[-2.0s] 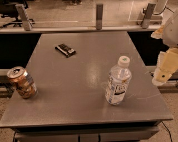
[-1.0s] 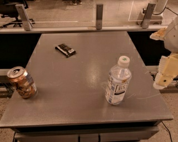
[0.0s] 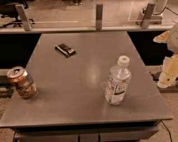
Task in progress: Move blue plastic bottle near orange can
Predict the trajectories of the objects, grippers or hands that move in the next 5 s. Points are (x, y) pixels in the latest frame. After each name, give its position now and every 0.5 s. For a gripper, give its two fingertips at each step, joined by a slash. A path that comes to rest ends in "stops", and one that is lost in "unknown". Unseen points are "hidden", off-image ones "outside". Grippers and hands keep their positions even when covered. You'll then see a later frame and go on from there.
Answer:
clear plastic bottle with blue-white label: (118, 82) (118, 82) (118, 82) (118, 82) (118, 82) (118, 82) (118, 82) (118, 81) (117, 81) (112, 75) (106, 69)
robot gripper: (154, 40)/(161, 86) (150, 43)/(163, 86) (142, 42)/(158, 85) (135, 46)/(156, 91) (128, 50)/(154, 97) (112, 49)/(138, 98) (110, 51)/(137, 98) (109, 59)/(132, 98) (108, 68)/(120, 88) (103, 62)/(113, 82) (99, 57)/(107, 76)

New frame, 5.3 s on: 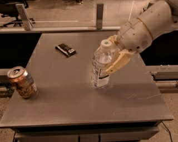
clear plastic bottle with blue-white label: (102, 65) (87, 63) (71, 62) (59, 61) (54, 63) (49, 64) (42, 65) (36, 65) (34, 66) stops
robot gripper: (95, 53)/(103, 72) (80, 51)/(86, 69) (65, 50)/(70, 66) (53, 49)/(57, 65) (48, 51)/(51, 67) (43, 52)/(46, 68) (37, 53)/(40, 69) (30, 53)/(33, 70) (28, 54)/(32, 70) (27, 53)/(31, 70) (24, 49)/(36, 75)

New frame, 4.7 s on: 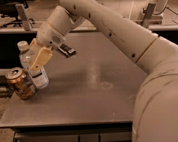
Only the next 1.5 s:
robot gripper: (27, 53)/(31, 70) (24, 48)/(38, 76) (25, 47)/(44, 77) (36, 47)/(53, 79)

